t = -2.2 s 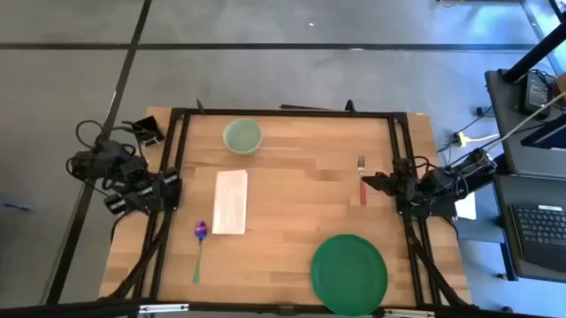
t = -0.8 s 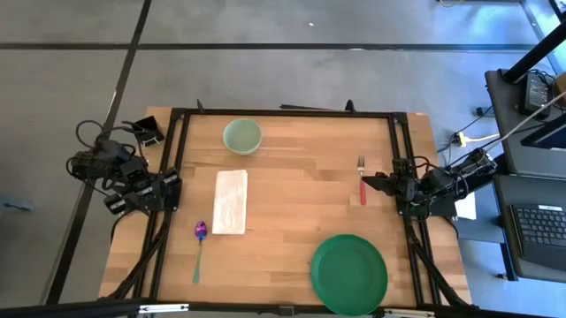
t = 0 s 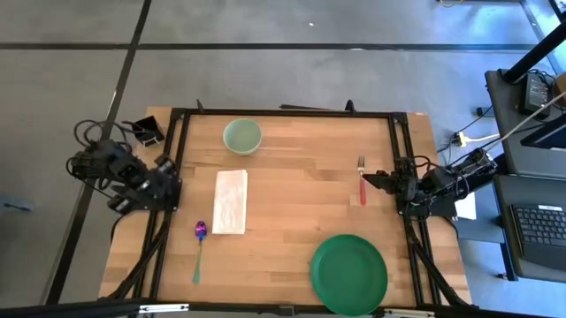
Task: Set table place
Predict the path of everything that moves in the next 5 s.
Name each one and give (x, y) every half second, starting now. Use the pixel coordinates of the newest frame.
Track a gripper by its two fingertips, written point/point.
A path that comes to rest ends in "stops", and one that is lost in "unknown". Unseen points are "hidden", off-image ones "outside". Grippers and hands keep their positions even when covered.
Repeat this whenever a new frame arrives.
dark green plate: (349, 275) (349, 275) (349, 275) (349, 275) (349, 275) (349, 275) (349, 275) (349, 275) (347, 275) (334, 270) (310, 230)
robot's left gripper: (158, 196)/(149, 204) (176, 163)/(169, 172) (211, 170)/(206, 177) (220, 171)/(215, 176) (224, 172)/(220, 177) stops
robot's right gripper: (369, 177)/(363, 175) (391, 165)/(381, 161) (401, 169)/(390, 162) (409, 152)/(397, 147) (367, 185)/(360, 172) (331, 228)/(332, 216) (348, 241)/(352, 229) (345, 242)/(349, 231) (343, 243)/(346, 232) (350, 237)/(351, 236) (327, 197)/(328, 196)

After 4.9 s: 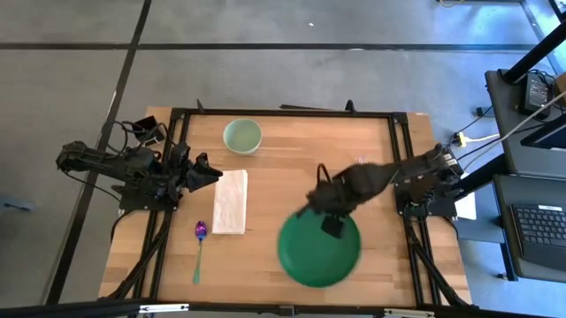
dark green plate: (319, 246) (290, 203) (284, 201) (287, 206) (287, 207) (281, 210) stops
robot's left gripper: (223, 175)/(219, 179) (224, 168)/(220, 173) (224, 167)/(221, 172) (225, 167)/(222, 171) (225, 166)/(222, 171) (225, 162)/(223, 166) (226, 154)/(228, 157) (240, 157)/(242, 163) (249, 150)/(253, 154) (251, 147)/(255, 152) (249, 152)/(249, 152)
robot's right gripper: (336, 209)/(336, 209) (319, 166)/(319, 165) (311, 183)/(311, 182) (316, 192)/(316, 192) (313, 192)/(315, 191) (302, 190)/(307, 186) (297, 176)/(302, 171) (282, 176)/(285, 170) (282, 190)/(285, 183) stops

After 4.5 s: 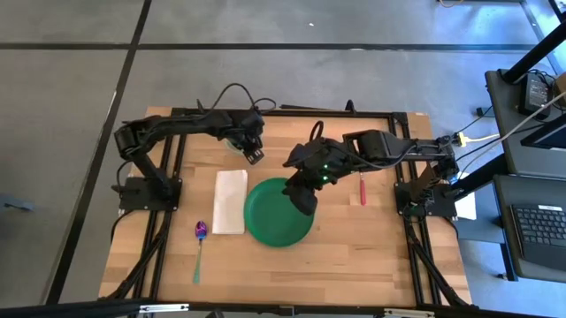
pale green bowl: (242, 136) (246, 135) (249, 134) (258, 160) (272, 192) (278, 204) (282, 206) stops
robot's left gripper: (251, 147)/(255, 152) (249, 152)/(249, 152) (254, 159)/(254, 159) (264, 189)/(264, 189) (273, 219)/(273, 219) (279, 227)/(279, 228) (284, 231)/(284, 234) (282, 225)/(283, 231) (285, 221)/(286, 228) (276, 201)/(277, 206) (276, 176)/(277, 179)
robot's right gripper: (282, 193)/(285, 186) (282, 194)/(285, 186) (282, 190)/(284, 183) (292, 187)/(292, 181) (293, 190)/(294, 183) (293, 190)/(294, 183) (294, 190)/(295, 183) (301, 193)/(302, 186) (328, 181)/(331, 175) (367, 157)/(372, 154) (375, 176)/(381, 173)

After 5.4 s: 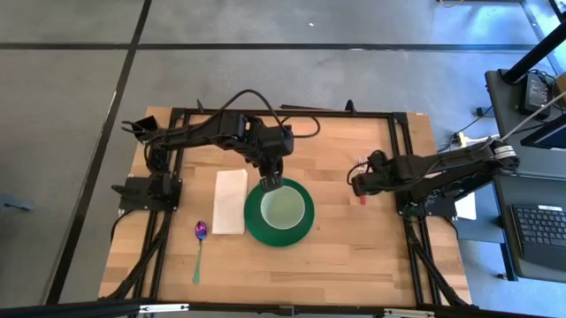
fork with red handle: (362, 180) (362, 180) (362, 180) (361, 180) (361, 179) (361, 178) (360, 178) (353, 177) (341, 175) hidden hidden
robot's left gripper: (276, 164)/(277, 169) (276, 159)/(278, 163) (276, 156)/(277, 161) (276, 157)/(277, 161) (276, 157)/(277, 161) (276, 157)/(277, 161) (276, 157)/(277, 161) (276, 157)/(277, 161) (276, 157)/(277, 161) (272, 147)/(274, 151) (268, 137)/(269, 141)
robot's right gripper: (369, 180)/(375, 178) (363, 182)/(369, 181) (360, 180)/(366, 180) (357, 180)/(362, 180) (359, 177)/(364, 178) (357, 174)/(361, 174) (356, 174)/(358, 174) (350, 172)/(352, 172) (337, 170)/(340, 170) (338, 196)/(338, 196) (328, 201)/(328, 201)

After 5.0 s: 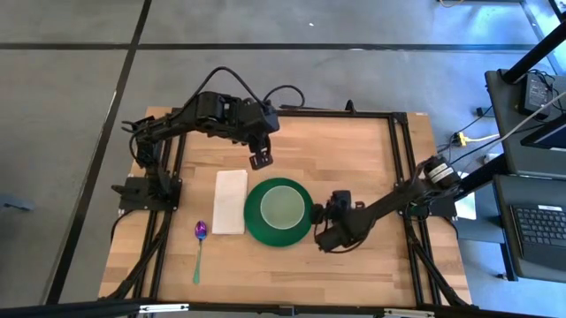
fork with red handle: hidden (339, 225) (338, 225) (338, 225) (338, 225) (338, 225) (338, 226) (337, 224) (336, 219) (332, 212) (329, 209)
robot's left gripper: (268, 137)/(269, 141) (268, 136)/(269, 141) (268, 140)/(270, 144) (269, 152)/(271, 156) (268, 177)/(270, 181) (266, 189)/(267, 194) stops
robot's right gripper: (328, 201)/(328, 201) (340, 196)/(345, 194) (346, 216)/(357, 211) (343, 227)/(352, 221) (342, 232)/(350, 224) (344, 233)/(351, 225) (338, 235)/(344, 227) (337, 230)/(341, 226) (338, 224)/(341, 222) (333, 221)/(336, 220) (324, 210)/(327, 210)

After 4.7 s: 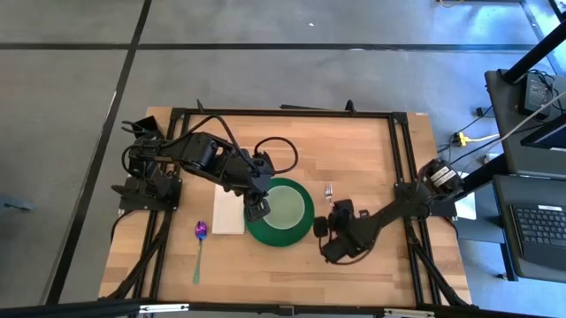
robot's left gripper: (265, 191)/(267, 195) (265, 191)/(267, 195) (265, 191)/(267, 195) (265, 193)/(266, 198) (254, 218)/(256, 223) (210, 255)/(215, 257) (197, 254)/(200, 255) (200, 257)/(203, 258) (200, 256)/(208, 259) (193, 249)/(201, 252) (193, 251)/(200, 254)
robot's right gripper: (331, 214)/(334, 214) (323, 211)/(326, 211) (318, 213)/(327, 212) (334, 212)/(346, 210) (321, 220)/(328, 210) (314, 209)/(317, 196) (309, 203)/(313, 189) (297, 205)/(302, 191) (294, 200)/(299, 187) stops

